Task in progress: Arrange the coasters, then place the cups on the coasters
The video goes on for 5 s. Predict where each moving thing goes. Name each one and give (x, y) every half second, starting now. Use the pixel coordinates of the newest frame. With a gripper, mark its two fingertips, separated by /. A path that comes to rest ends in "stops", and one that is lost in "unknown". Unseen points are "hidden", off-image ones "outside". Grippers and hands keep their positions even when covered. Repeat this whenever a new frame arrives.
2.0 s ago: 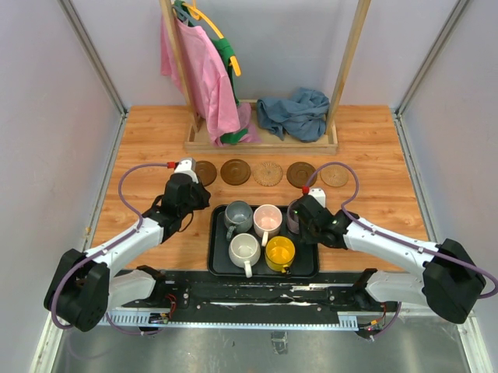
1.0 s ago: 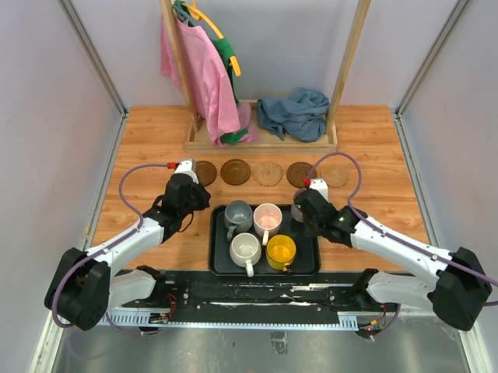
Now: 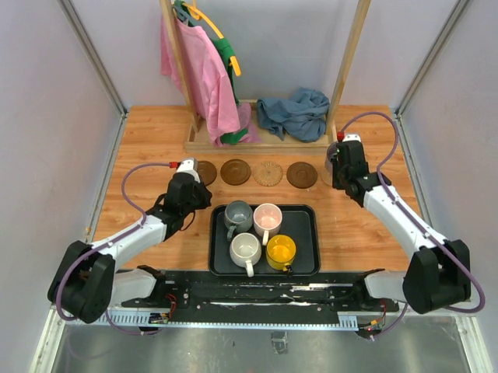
robot's right gripper: (339, 179)/(342, 179) (343, 179)/(346, 179) (340, 183)/(344, 183) (341, 182)/(344, 182) (338, 179)/(342, 179) (337, 182)/(340, 182) (337, 184)/(340, 184) (336, 184)/(340, 184) (331, 184)/(345, 185) (324, 187)/(348, 188) (311, 203)/(337, 202)

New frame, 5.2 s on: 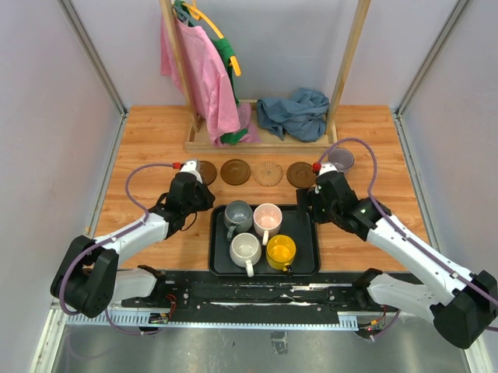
yellow mug: (280, 253) (280, 253) (280, 253) (280, 253) (280, 253) (280, 253) hidden hidden (315, 204) (311, 180) (305, 165)
robot's right gripper: (298, 215)/(324, 210) (281, 238)/(305, 227) (281, 264)/(303, 250) (283, 272)/(299, 262) (286, 270)/(296, 264) (289, 271)/(299, 265) (289, 269)/(294, 266) (297, 269)/(300, 267) (313, 236)/(317, 235) (319, 199)/(323, 198) (306, 180)/(309, 179)

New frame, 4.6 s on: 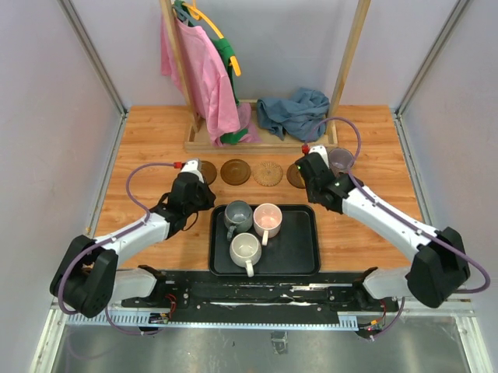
robot's right gripper: (316, 192)/(320, 192) (305, 180)/(308, 180) (304, 180)/(307, 180) (307, 181)/(310, 180) (305, 183)/(308, 183) (305, 183)/(308, 183) (304, 182)/(307, 182) (303, 182)/(309, 182) (304, 184)/(310, 184) (301, 185)/(308, 185) (296, 188)/(315, 186)

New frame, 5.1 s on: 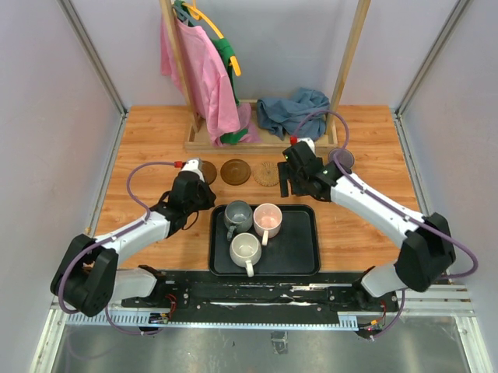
robot's left gripper: (214, 196)/(215, 195) (213, 198)/(214, 198) (211, 200)/(212, 200) (212, 200)/(213, 200) (212, 202)/(213, 202) stops
robot's right gripper: (286, 190)/(310, 187) (265, 220)/(293, 213) (261, 229)/(288, 220) (273, 241)/(300, 232) (274, 246)/(295, 238) (274, 246)/(288, 239) (273, 244)/(283, 239) (276, 241)/(278, 240) (281, 220)/(284, 219) (267, 184)/(270, 184) (266, 183)/(269, 183)

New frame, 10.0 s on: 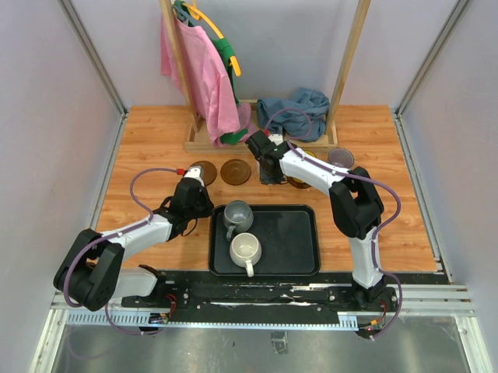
robot's left gripper: (212, 205)/(213, 205) (212, 205)/(213, 205) (212, 205)/(213, 205) (212, 205)/(213, 205) (212, 205)/(213, 205) (212, 204)/(213, 204) (206, 203)/(218, 202) (216, 219)/(237, 224) (220, 224)/(237, 227) (225, 227)/(237, 230) (230, 230)/(234, 231)
robot's right gripper: (269, 182)/(272, 182) (269, 182)/(272, 182) (268, 182)/(271, 182) (264, 180)/(272, 180) (263, 182)/(271, 182) (262, 184)/(270, 184) (257, 190)/(280, 188) (271, 185)/(297, 184) (282, 183)/(309, 183) stops

